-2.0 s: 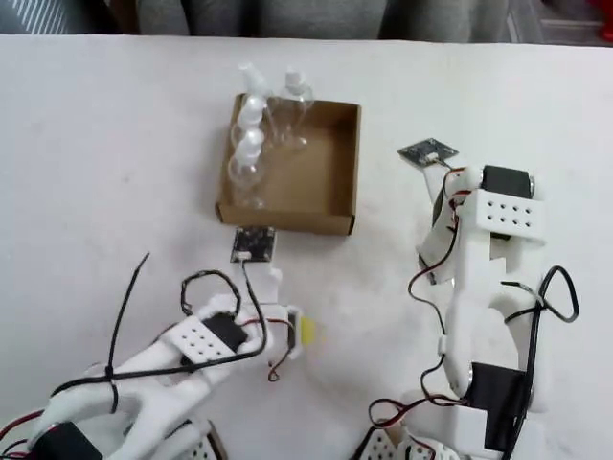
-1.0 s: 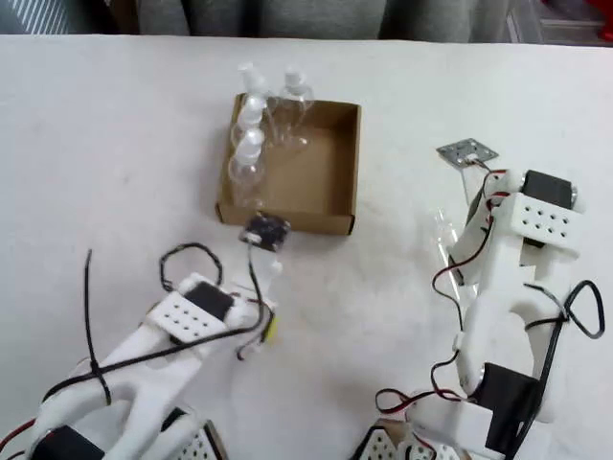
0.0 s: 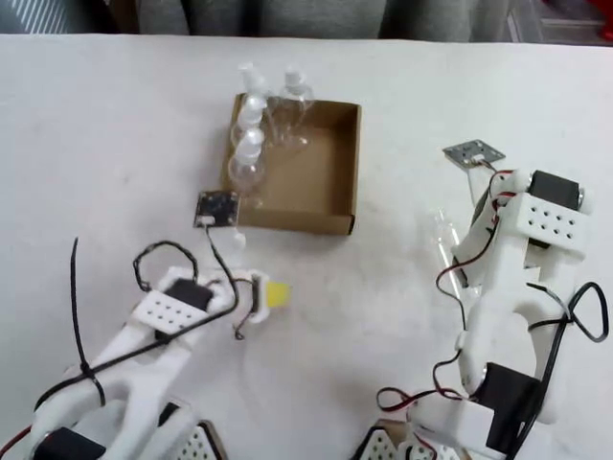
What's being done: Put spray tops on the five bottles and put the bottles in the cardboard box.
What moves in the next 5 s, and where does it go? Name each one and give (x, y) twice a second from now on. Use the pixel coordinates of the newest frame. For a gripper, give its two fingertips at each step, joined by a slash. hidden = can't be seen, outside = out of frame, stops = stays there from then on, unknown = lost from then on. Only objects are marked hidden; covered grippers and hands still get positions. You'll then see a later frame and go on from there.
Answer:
white spray top: (240, 324) (240, 324) hidden hidden hidden hidden hidden hidden hidden hidden (77, 164)
left gripper: (220, 297)/(289, 294) (226, 304)/(284, 300) (234, 304)/(265, 305) (230, 299)/(247, 302) (223, 294)/(237, 296) (222, 293)/(236, 295) (220, 291)/(233, 293) (217, 288)/(231, 290) (193, 265)/(210, 265) (131, 210)/(155, 202) (58, 154)/(100, 135)
right gripper: (460, 271)/(478, 219) (460, 271)/(477, 219) (460, 271)/(477, 219) (453, 263)/(470, 214) (438, 257)/(454, 211) (421, 264)/(435, 218) (409, 268)/(423, 222) (396, 271)/(411, 227) (336, 279)/(355, 238) (225, 300)/(251, 263) (202, 338)/(228, 299)

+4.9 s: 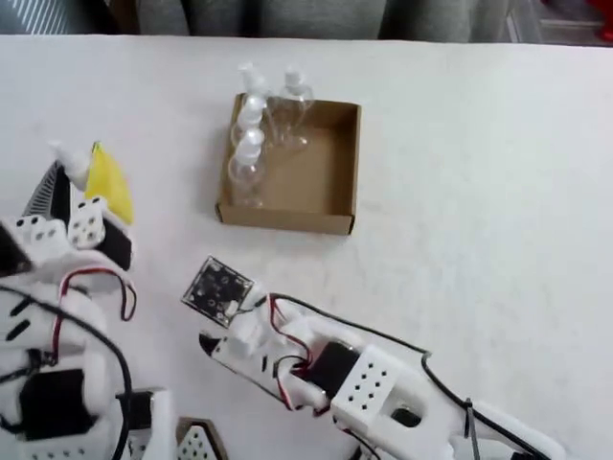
white spray top: (75, 168) (96, 173) (114, 184) (138, 188) (175, 196) (203, 207) (209, 214) (216, 223) (224, 232) (228, 235) (230, 231)
clear plastic bottle: hidden hidden hidden hidden (233, 332) (235, 326) (243, 314) (252, 307) (261, 300) (273, 289) (277, 286)
left gripper: (58, 160)/(97, 142) (79, 165)/(122, 149) (100, 178)/(139, 166) (125, 184)/(162, 175) (163, 192)/(200, 188) (190, 201)/(228, 200) (196, 207)/(233, 205) (203, 216)/(240, 215) (211, 225)/(247, 225) (215, 228)/(252, 228) (217, 225)/(254, 223)
right gripper: (200, 334)/(226, 297) (208, 345)/(233, 305) (211, 347)/(236, 308) (210, 344)/(238, 306) (208, 341)/(241, 305) (209, 334)/(244, 300) (213, 324)/(251, 289) (220, 319)/(257, 281) (227, 314)/(262, 274) (235, 303)/(261, 259) (240, 298)/(266, 255)

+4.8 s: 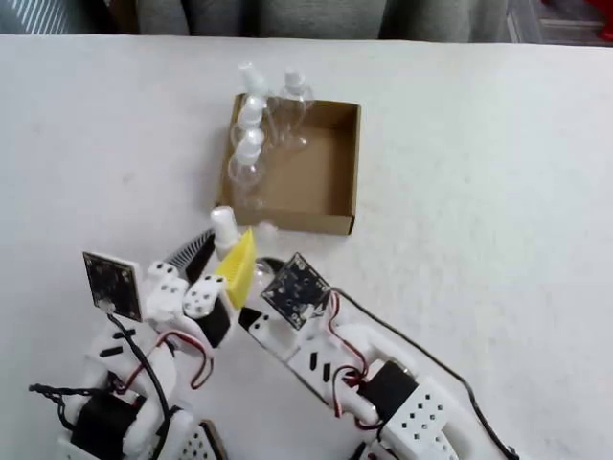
white spray top: (227, 235) (236, 225) (246, 223) (249, 225) (249, 224) (252, 220) (272, 204) (310, 184) (338, 175) (347, 157) (354, 126)
clear plastic bottle: (274, 289) (282, 280) (289, 274) (292, 272) (291, 271) (291, 266) (301, 251) (321, 229) (337, 215) (340, 196) (338, 164)
left gripper: (214, 229)/(251, 227) (221, 219)/(260, 216) (228, 218)/(276, 218) (229, 222)/(293, 224) (230, 221)/(293, 224) (225, 217)/(284, 223) (202, 215)/(239, 221) (172, 228)/(180, 229) (155, 247)/(163, 246) (133, 245)/(141, 244) (136, 249)/(145, 249)
right gripper: (237, 302)/(262, 259) (244, 291)/(273, 248) (253, 285)/(286, 243) (257, 283)/(294, 241) (255, 281)/(293, 239) (252, 276)/(294, 237) (263, 254)/(311, 225) (289, 216)/(338, 200) (307, 195)/(356, 184) (312, 175)/(362, 170) (315, 143)/(364, 146)

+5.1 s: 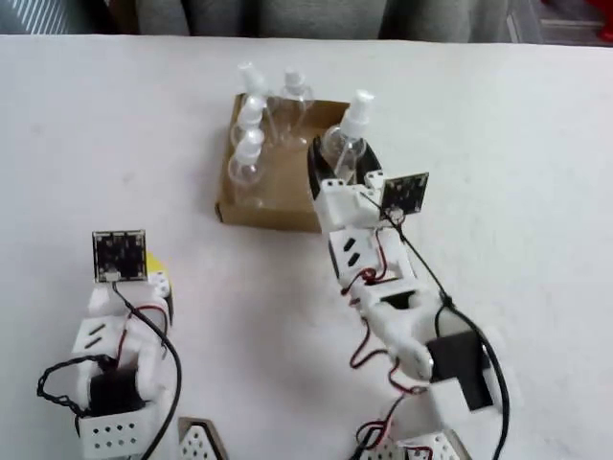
white spray top: (355, 120) (346, 121) (338, 123) (330, 125) (327, 125) (327, 127) (327, 128) (328, 129) (329, 129) (366, 133) (412, 137)
clear plastic bottle: (338, 158) (334, 160) (329, 162) (325, 163) (323, 164) (323, 165) (323, 165) (323, 165) (324, 166) (354, 167) (391, 169)
right gripper: (316, 137)/(364, 141) (312, 139)/(358, 142) (307, 141)/(352, 142) (303, 143)/(346, 143) (301, 143)/(344, 143) (300, 145)/(345, 143) (300, 145)/(345, 143) (301, 143)/(345, 142) (302, 142)/(346, 142) (334, 141)/(379, 146) (374, 140)/(420, 150)

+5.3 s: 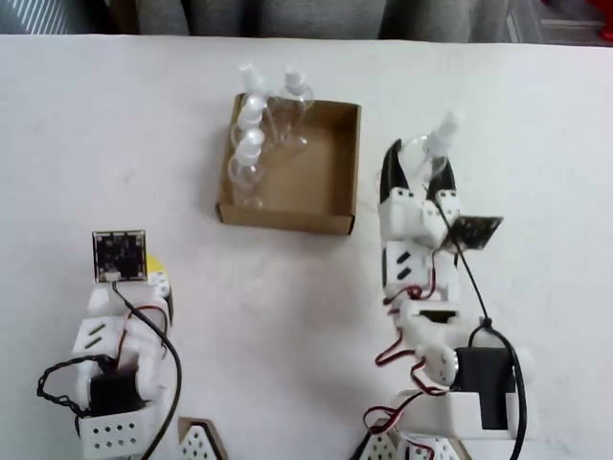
white spray top: (440, 140) (368, 114) (342, 114) (327, 120) (324, 122) (327, 130) (328, 135) (327, 134) (323, 133) (320, 135) (316, 139)
clear plastic bottle: (414, 170) (345, 151) (328, 152) (323, 158) (323, 159) (324, 167) (322, 172) (322, 171) (320, 171) (318, 172) (315, 175)
right gripper: (398, 140)/(444, 153) (325, 130)/(373, 133) (306, 131)/(352, 130) (300, 134)/(344, 132) (300, 134)/(346, 133) (298, 140)/(347, 137) (296, 144)/(346, 140) (296, 145)/(347, 140) (295, 147)/(353, 139) (299, 149)/(360, 140) (307, 150)/(369, 142)

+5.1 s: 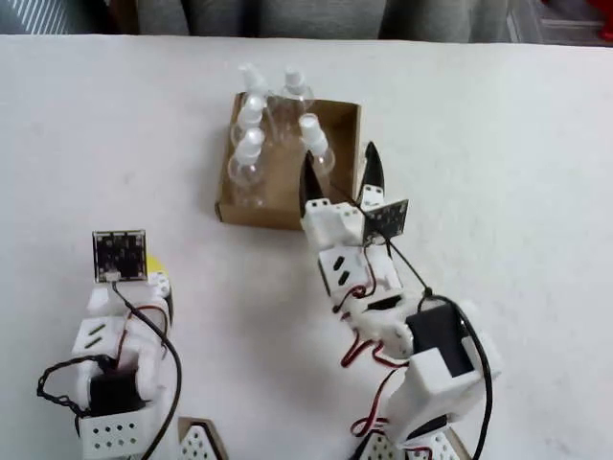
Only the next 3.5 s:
left gripper: (137, 252)/(147, 252) (137, 252)/(147, 252) (137, 252)/(147, 252) (140, 255)/(150, 255) (151, 262)/(160, 262) (164, 283)/(173, 283) (170, 308)/(178, 309) (170, 309)/(178, 310)
right gripper: (308, 150)/(371, 142) (334, 160)/(372, 154) (359, 169)/(373, 166) (385, 182)/(394, 183) (393, 237)/(403, 239) (391, 291)/(401, 293) (388, 314)/(399, 315) (388, 314)/(399, 316)

